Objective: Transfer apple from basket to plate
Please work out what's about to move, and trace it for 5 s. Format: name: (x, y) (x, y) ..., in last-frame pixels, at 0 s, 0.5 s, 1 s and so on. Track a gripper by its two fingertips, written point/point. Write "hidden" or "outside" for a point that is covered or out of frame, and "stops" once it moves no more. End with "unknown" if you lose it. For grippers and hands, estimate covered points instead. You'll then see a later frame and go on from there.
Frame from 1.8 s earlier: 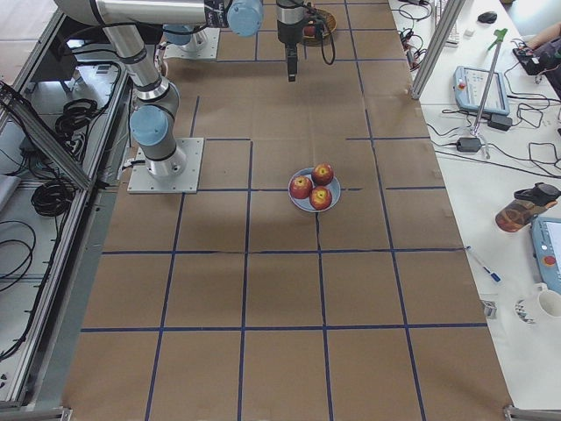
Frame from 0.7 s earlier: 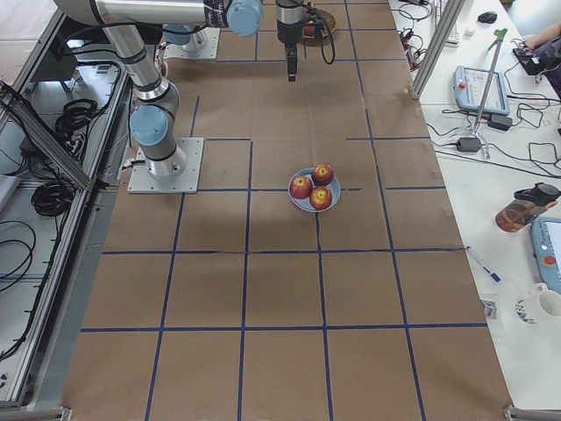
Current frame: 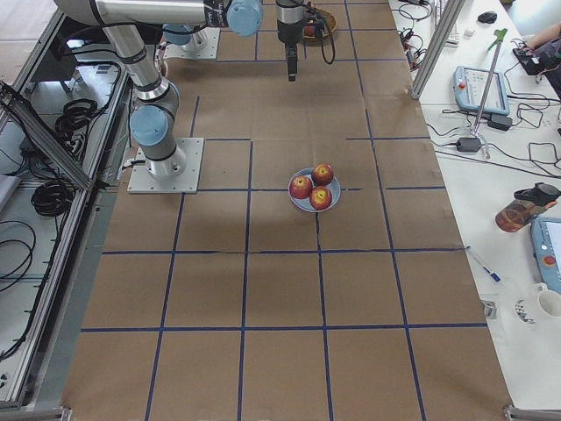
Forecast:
red-yellow apple: (308, 29) (308, 29) (308, 29) (308, 29) (308, 29) (308, 29) (308, 29) (308, 28) (308, 28) (308, 35) (309, 51)
robot's left gripper: outside outside outside/(306, 3) (315, 3)/(311, 12) (321, 13)/(315, 22) (319, 18)/(314, 27) (319, 22)/(314, 31) (314, 27)/(309, 36) (313, 29)/(309, 36) (314, 27)/(312, 32) (316, 31)/(316, 37)

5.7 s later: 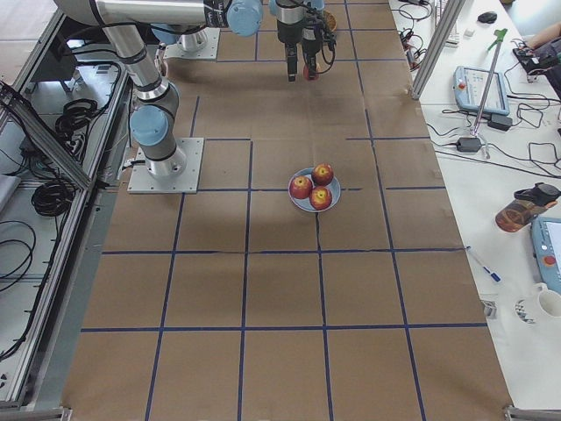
red-yellow apple: (310, 73) (309, 79) (308, 86) (308, 90) stops
robot's left gripper: (312, 71)/(313, 78) (310, 88)/(311, 95) (309, 91)/(310, 98) (309, 89)/(311, 99) (312, 75)/(314, 88) (308, 35)/(310, 47) outside/(294, 10) outside outside stops
robot's right gripper: (291, 64)/(292, 81) (291, 64)/(292, 81) (291, 64)/(292, 81) (291, 64)/(292, 81) (291, 64)/(292, 81) (291, 64)/(292, 81) (295, 64)/(294, 81) (307, 58)/(306, 73) (312, 67)/(311, 81) (312, 80)/(312, 93) (309, 89)/(308, 102)

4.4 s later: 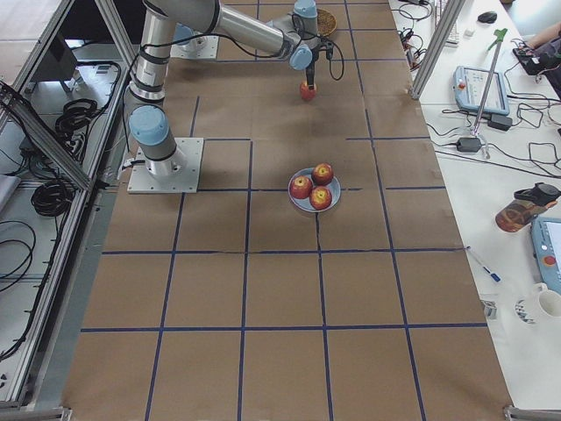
red-yellow apple: (308, 90) (308, 90) (308, 90) (315, 87) (318, 102) (315, 136) (313, 161) (314, 169) (315, 172) stops
robot's right gripper: (313, 76)/(312, 90) (309, 88)/(308, 101) (310, 91)/(310, 101) (317, 85)/(316, 94) (319, 99)/(319, 110) (315, 135)/(317, 147) (312, 164)/(315, 177) (312, 174)/(315, 188) (313, 174)/(317, 188) (316, 167)/(321, 188) (329, 134)/(336, 153)

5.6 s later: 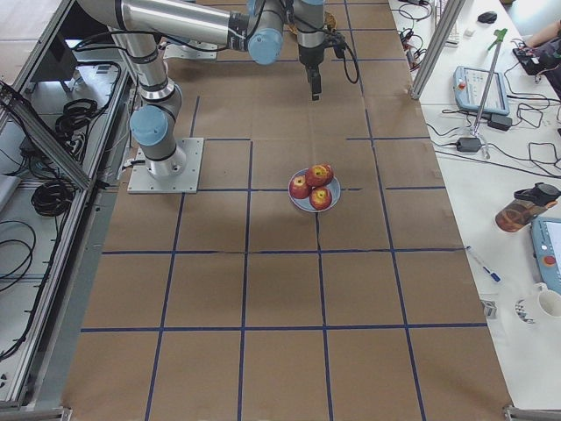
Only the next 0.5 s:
robot's right gripper: (311, 81)/(315, 98) (300, 64)/(302, 81)

